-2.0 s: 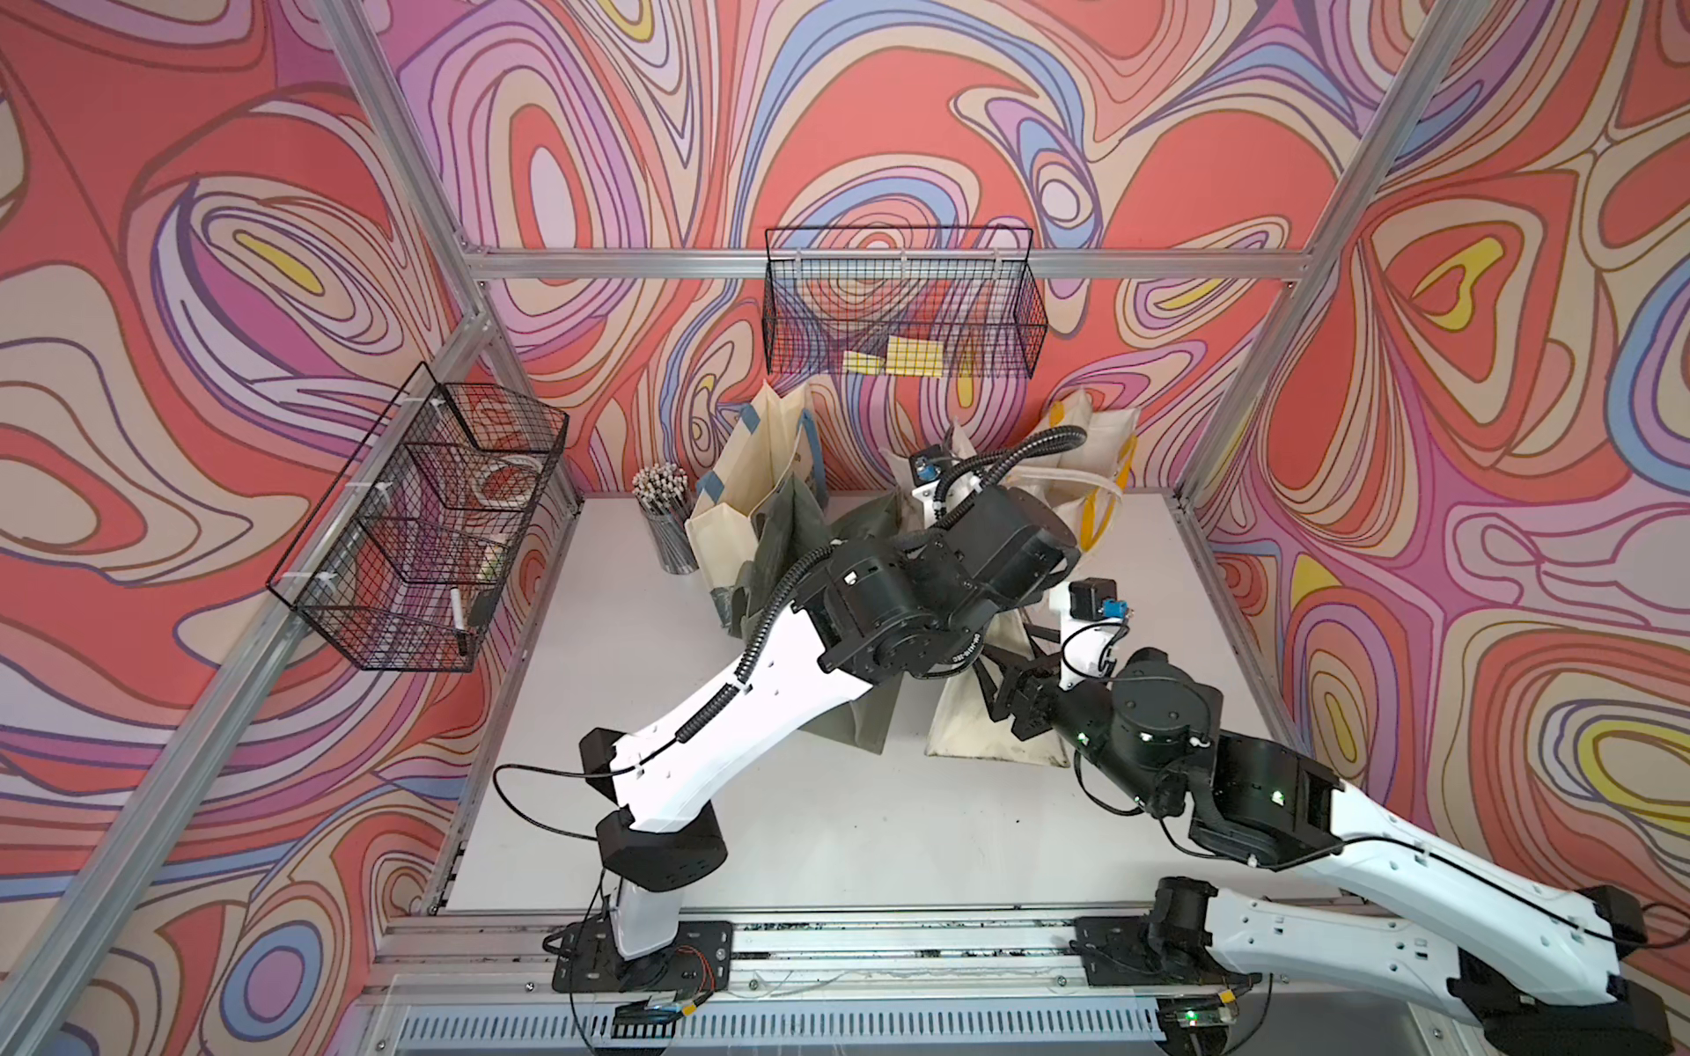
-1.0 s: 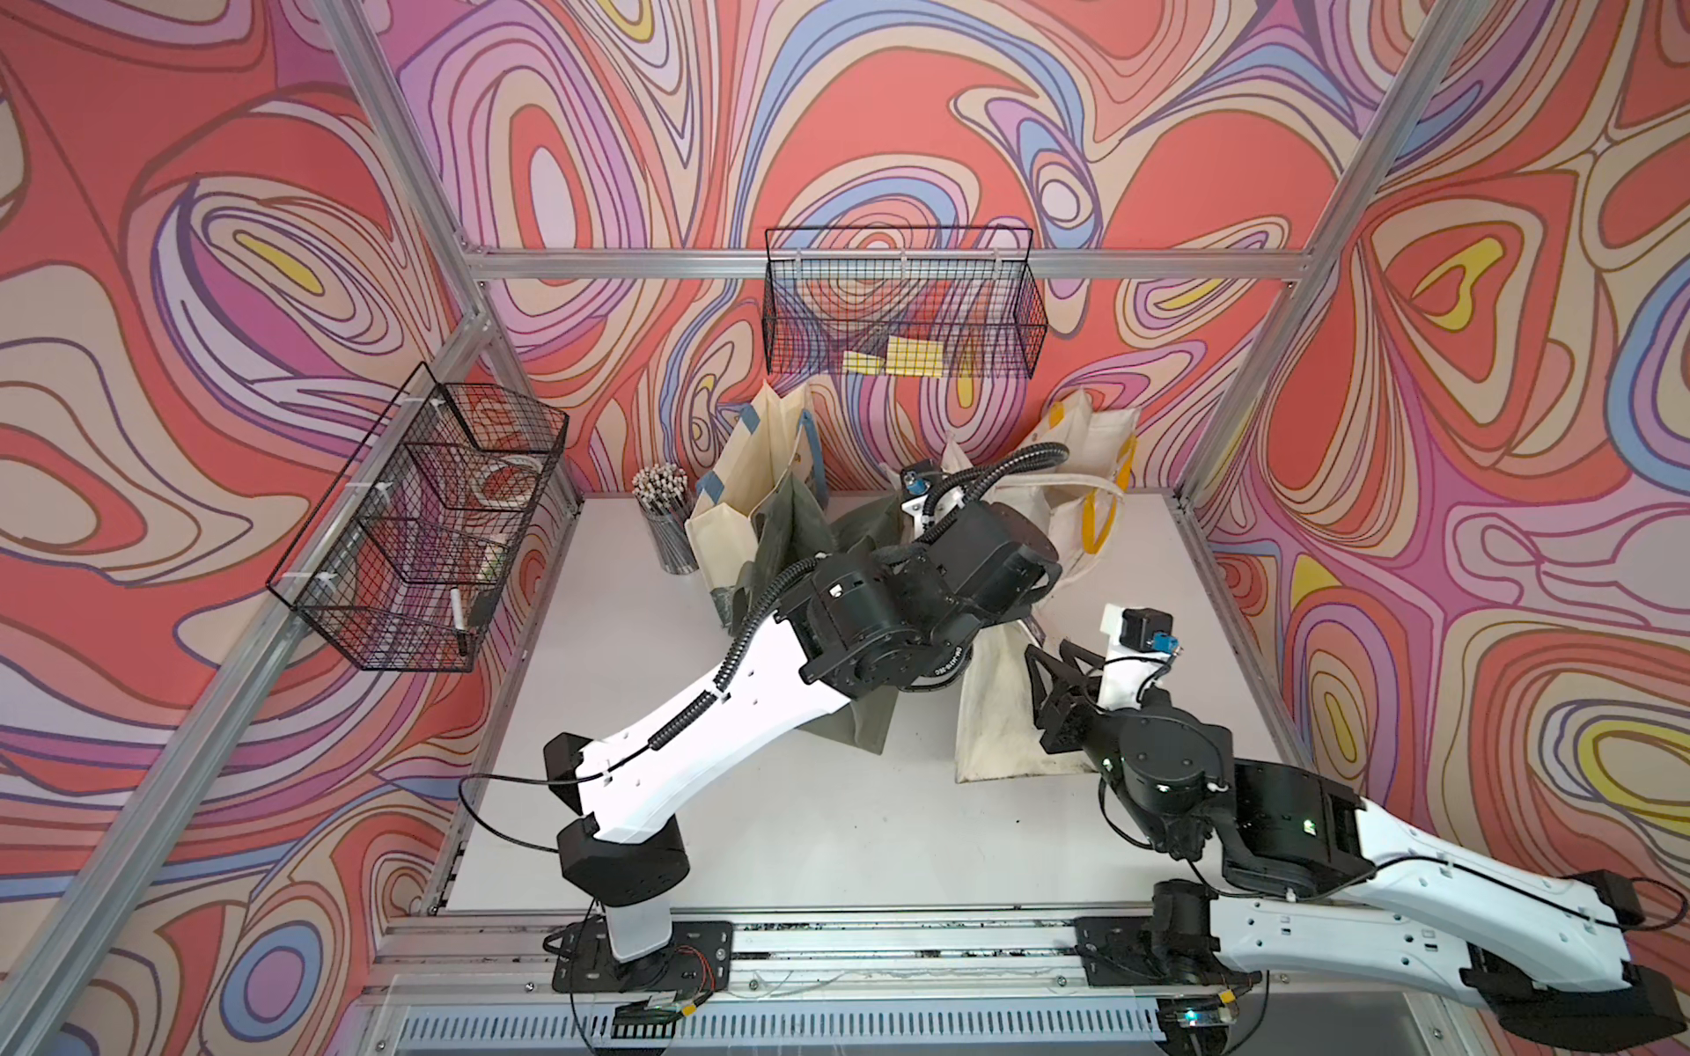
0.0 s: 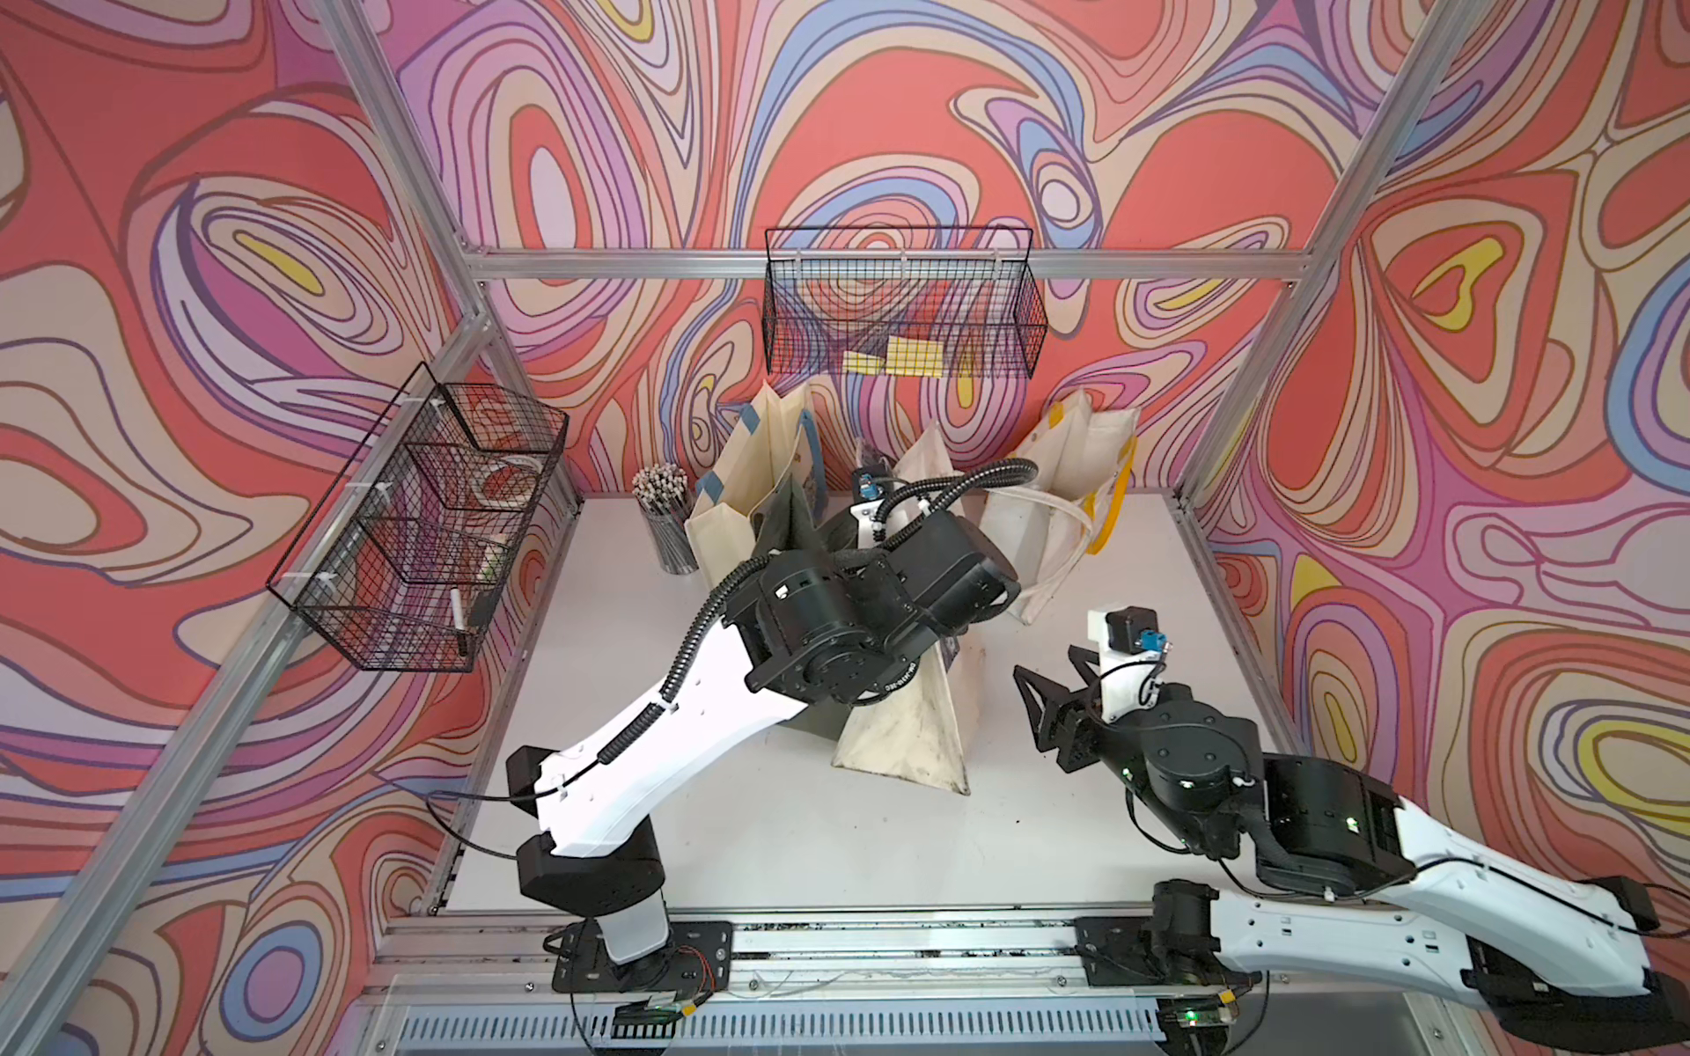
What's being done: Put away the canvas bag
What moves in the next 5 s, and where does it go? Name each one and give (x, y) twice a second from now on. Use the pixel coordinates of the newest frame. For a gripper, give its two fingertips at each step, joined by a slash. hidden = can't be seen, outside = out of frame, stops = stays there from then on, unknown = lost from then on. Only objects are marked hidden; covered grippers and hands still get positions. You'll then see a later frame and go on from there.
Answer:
cream canvas tote bag with Monet print: (919, 628) (921, 628) (937, 628) (951, 628) (941, 642) (942, 647) (949, 647) (948, 621) (946, 607) stops
robot's left gripper: (913, 575)/(918, 574) (931, 572)/(936, 571) (946, 571)/(952, 570) (956, 574)/(961, 573) (937, 582)/(980, 577) (934, 616)/(984, 612) (962, 616)/(965, 615) (963, 580)/(968, 579) (970, 573)/(975, 571) stops
robot's right gripper: (1016, 670)/(1070, 653) (934, 697)/(979, 670) (940, 673)/(979, 655) (974, 661)/(977, 660) (977, 663)/(980, 661) (968, 669)/(970, 667) (962, 670)/(967, 666) (958, 670)/(994, 656) (954, 650)/(1005, 639) stops

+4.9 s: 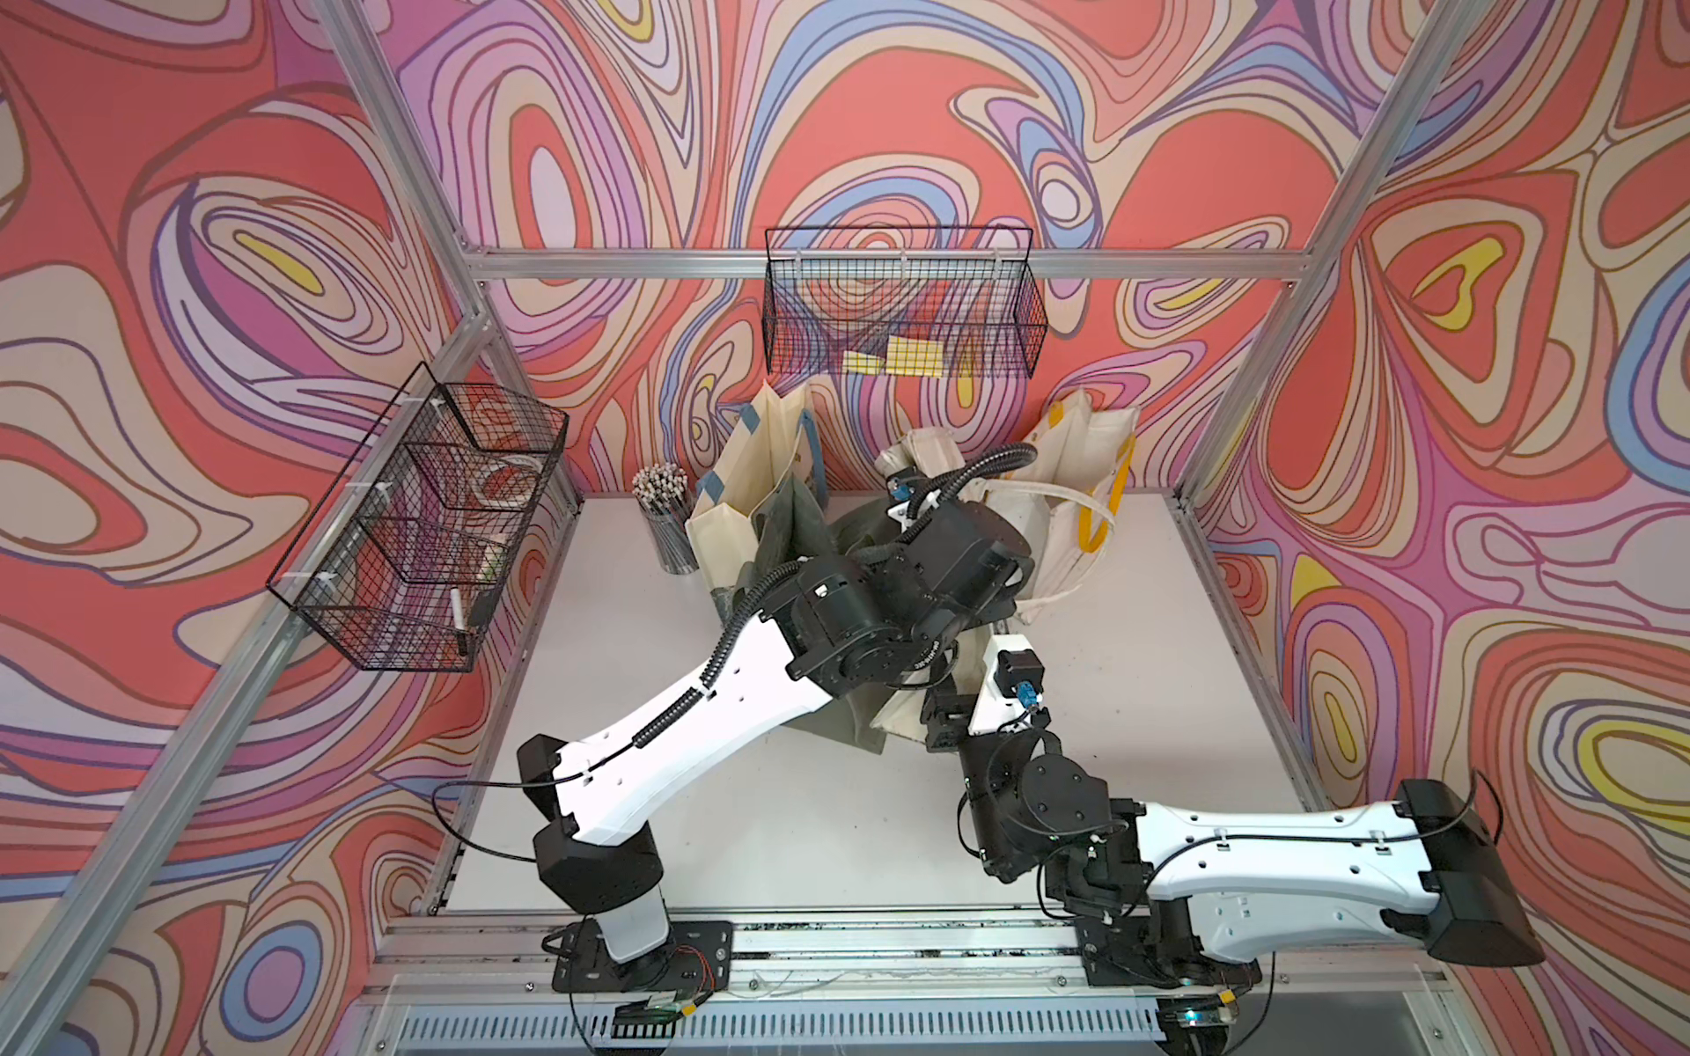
cream canvas tote bag with Monet print: (945, 602) (971, 611) (991, 635) (1011, 659) (997, 642) (985, 655) (982, 666) stops
robot's left gripper: (975, 571)/(979, 570) (980, 575)/(985, 574) (988, 586)/(992, 585) (922, 569)/(984, 585) (919, 615)/(946, 683) (948, 651)/(944, 721) (965, 627)/(958, 687) (976, 657)/(972, 674) (974, 662)/(973, 665) (969, 640)/(968, 643) (973, 608)/(973, 611)
robot's right gripper: (938, 643)/(993, 641) (1004, 655)/(1013, 655) (1011, 668)/(1016, 667) (1036, 685)/(1041, 683) (1033, 667)/(1037, 665) (1005, 674)/(1009, 671) (992, 686)/(995, 682) (991, 689)/(994, 685) (993, 687)/(996, 683) (1003, 681)/(1035, 661) (1009, 663)/(1050, 643)

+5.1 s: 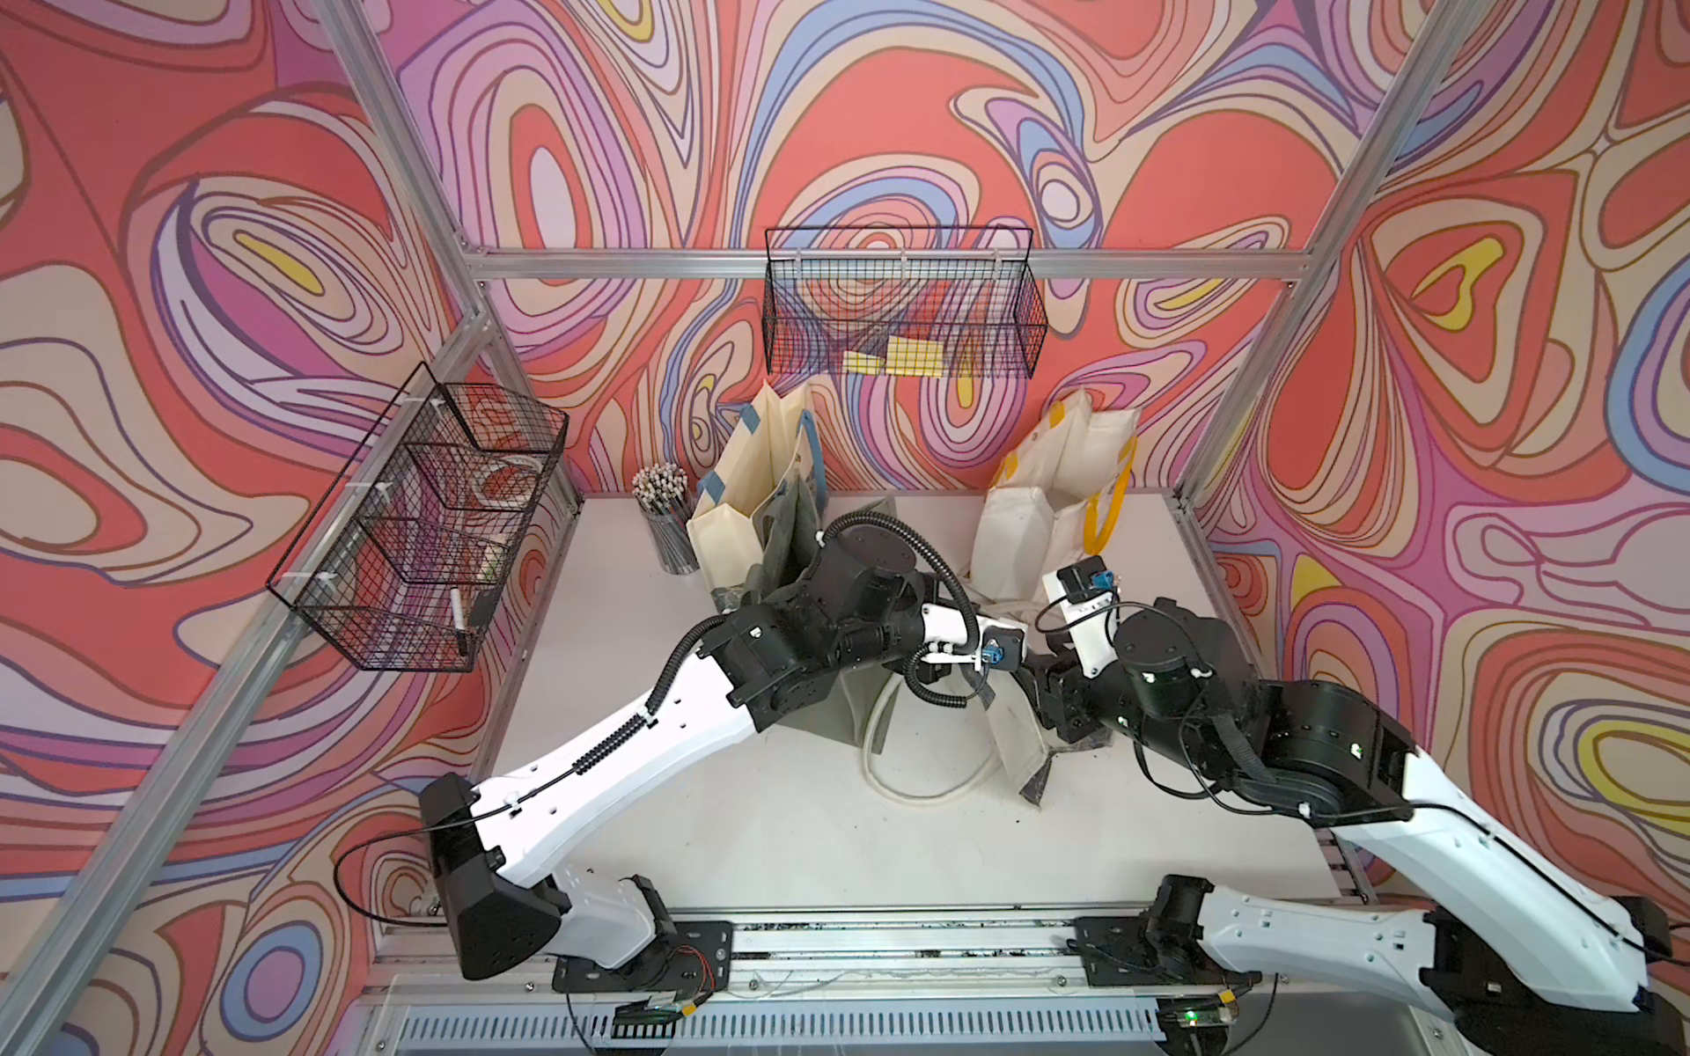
cream canvas tote bag with Monet print: (982, 673) (982, 671) (998, 684) (1004, 695) (1006, 695) (1019, 684) (1022, 615) (1032, 626) (1024, 646) (1024, 655) (1014, 663)
robot's left gripper: (974, 605)/(973, 608) (971, 599)/(971, 602) (966, 603)/(964, 634) (1001, 612)/(988, 674) (1016, 650)/(1012, 664) (1015, 609)/(1015, 614) (983, 551)/(984, 556) (982, 566)/(983, 571) (988, 572)/(989, 577) (994, 583)/(994, 588) (991, 597)/(991, 603)
robot's right gripper: (1010, 662)/(1051, 642) (1031, 664)/(1059, 652) (1040, 668)/(1043, 665) (1031, 677)/(1034, 675) (1030, 676)/(1033, 673) (1092, 638)/(1138, 611) (1077, 687)/(1121, 657) (1066, 680)/(1116, 645) (1038, 691)/(1073, 659) (1084, 664)/(1143, 617) (1052, 674)/(1114, 614)

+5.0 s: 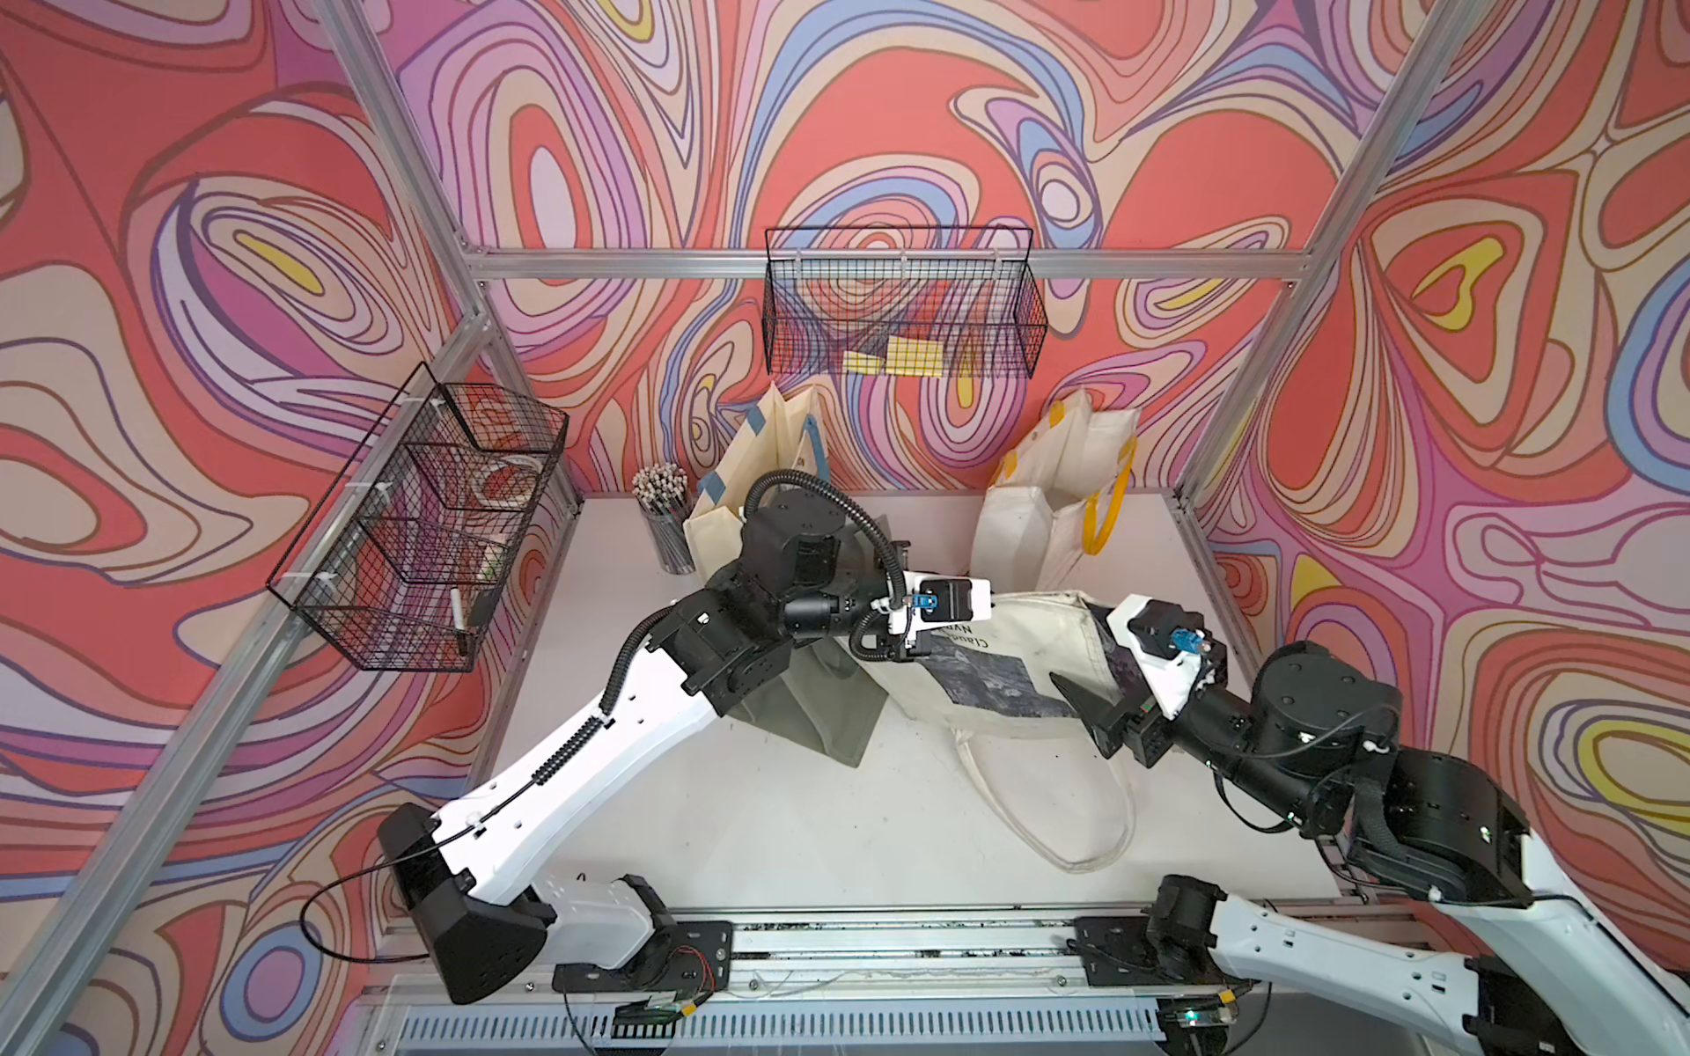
cream canvas tote bag with Monet print: (1014, 663) (1014, 671) (1003, 676) (994, 683) (982, 688) (976, 689) (960, 681) (948, 667) (943, 648) (963, 615) (996, 601)
robot's left gripper: (991, 597)/(991, 603) (989, 609)/(989, 614) (987, 613)/(987, 618) (987, 621)/(986, 626) (995, 612)/(993, 628) (1049, 640)/(1049, 645) (1046, 598)/(1045, 605) (1034, 541)/(1034, 549) (1031, 520)/(1032, 527) (1036, 507)/(1036, 514) (1038, 590)/(1039, 597)
robot's right gripper: (1052, 674)/(1114, 614) (1064, 680)/(1125, 612) (1059, 684)/(1118, 612) (1053, 688)/(1111, 611) (1064, 669)/(1068, 663) (1038, 656)/(1042, 650) (1045, 672)/(1068, 647) (1049, 687)/(1080, 661) (1058, 662)/(1062, 659) (1101, 561)/(1106, 558) (1074, 526)/(1078, 523)

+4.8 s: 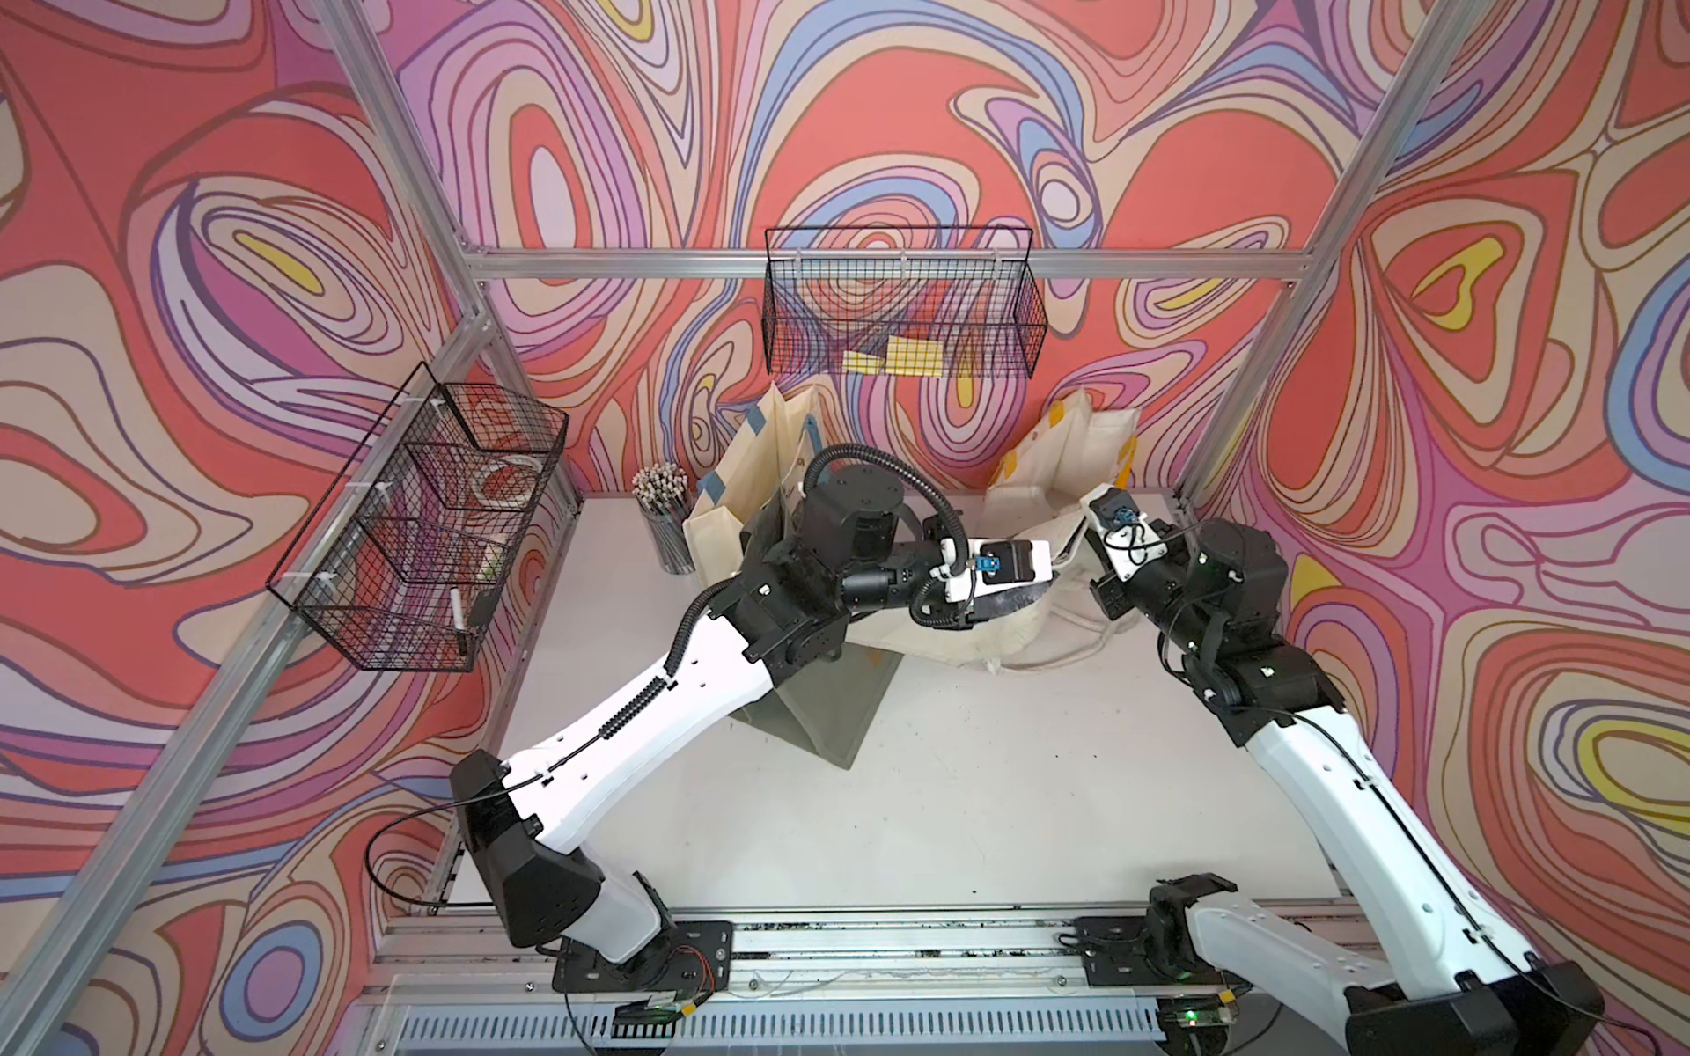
cream canvas tote bag with Monet print: (982, 594) (1017, 612) (1035, 647) (1019, 692) (1027, 718) (1027, 735) (1028, 757) (1035, 775) stops
robot's left gripper: (1043, 563)/(1044, 570) (1054, 649)/(1055, 656) (1110, 681)/(1112, 688) (1154, 731)/(1156, 738) (1198, 787)/(1199, 794) (1202, 770)/(1212, 813) (1167, 719)/(1195, 786) (1003, 651)/(1045, 682) (990, 659)/(1034, 684) (955, 662)/(1000, 681) (939, 646)/(987, 661)
robot's right gripper: (1087, 529)/(1091, 526) (1065, 547)/(1069, 544) (1080, 570)/(1111, 557) (1088, 600)/(1126, 589) (1079, 577)/(1118, 569) (1101, 612)/(1140, 605) (1113, 613)/(1151, 608) (1156, 598)/(1196, 598) (1135, 599)/(1175, 602) (1084, 636)/(1125, 643) (1071, 647)/(1098, 651)

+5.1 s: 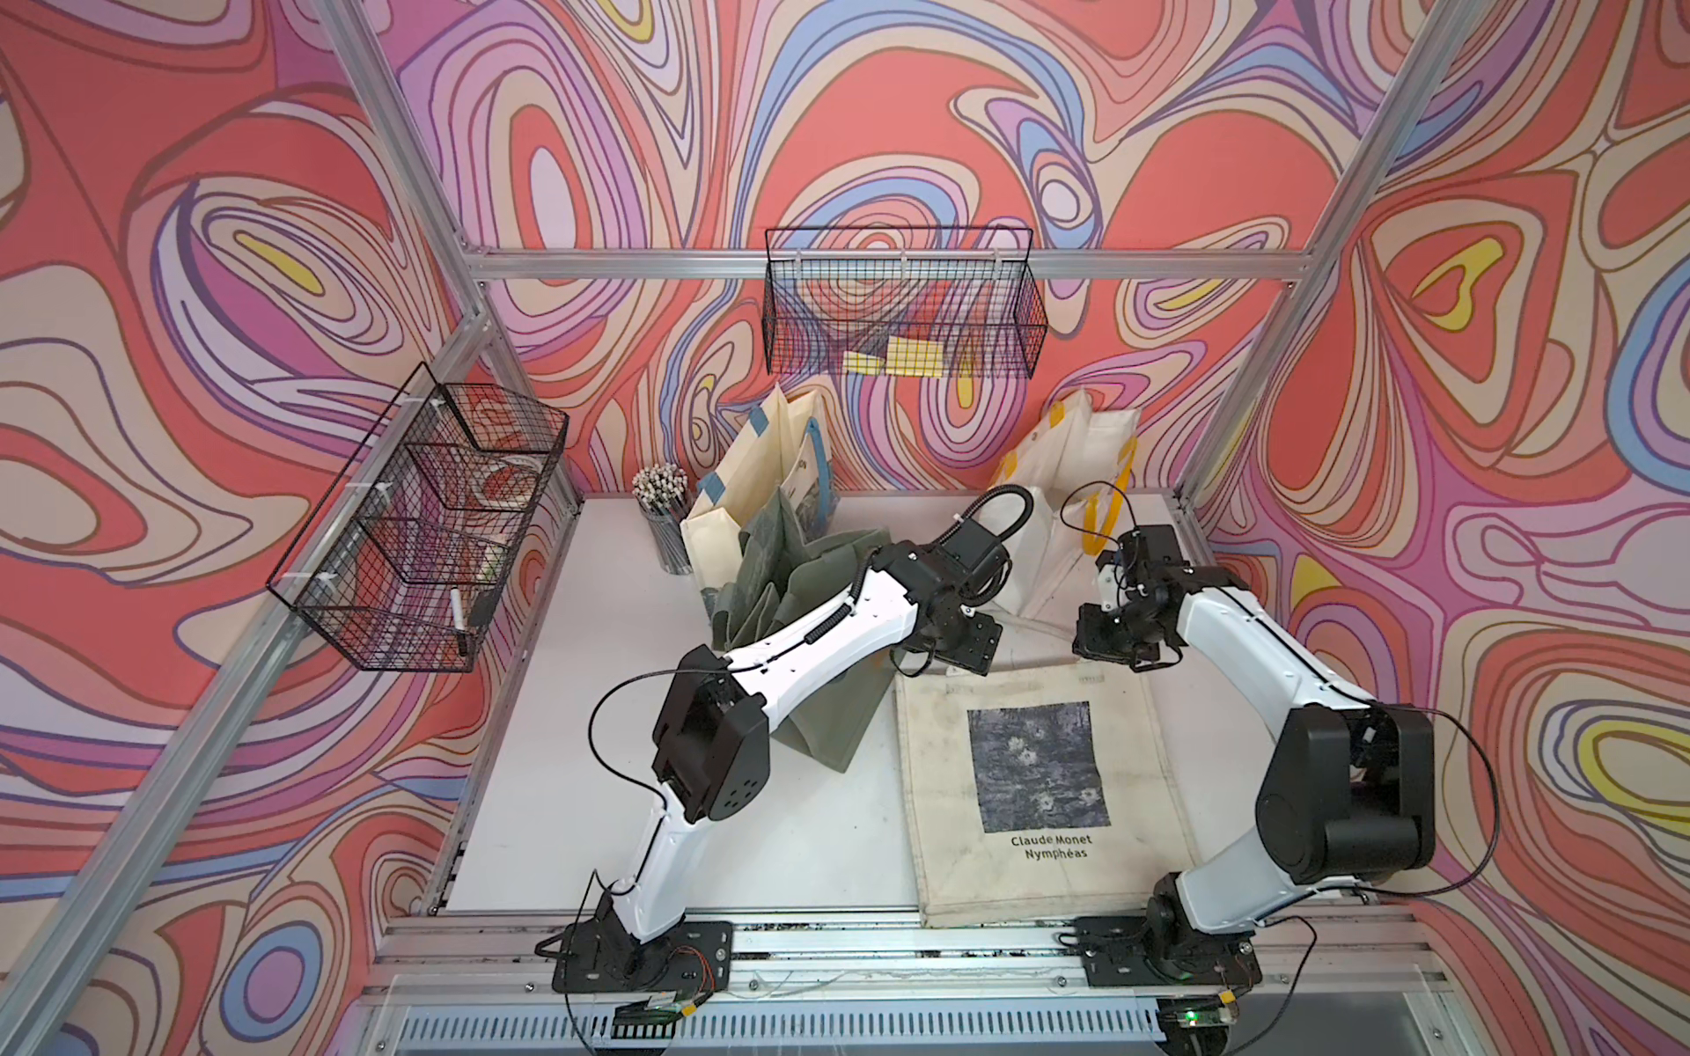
cream canvas tote bag with Monet print: (1038, 784) (1056, 776) (1093, 771) (1128, 771) (1134, 773) (1135, 765) (1137, 750) (1140, 736) stops
robot's left gripper: (939, 646)/(986, 661) (961, 658)/(979, 661) (1008, 655)/(1009, 655) (1023, 647)/(1053, 655) (968, 631)/(1000, 641) (940, 586)/(975, 598) (927, 572)/(964, 586) (955, 537)/(998, 558) (975, 503)/(1017, 524) (995, 494)/(1019, 505) (1001, 499)/(1003, 500)
robot's right gripper: (1075, 650)/(1093, 652) (1097, 633)/(1101, 633) (1137, 629)/(1141, 629) (1175, 636)/(1179, 636) (1166, 607)/(1207, 611) (1118, 682)/(1152, 688) (1119, 667)/(1151, 676) (1138, 618)/(1173, 627) (1111, 583)/(1145, 591) (1079, 572)/(1110, 577) (1071, 580)/(1101, 584)

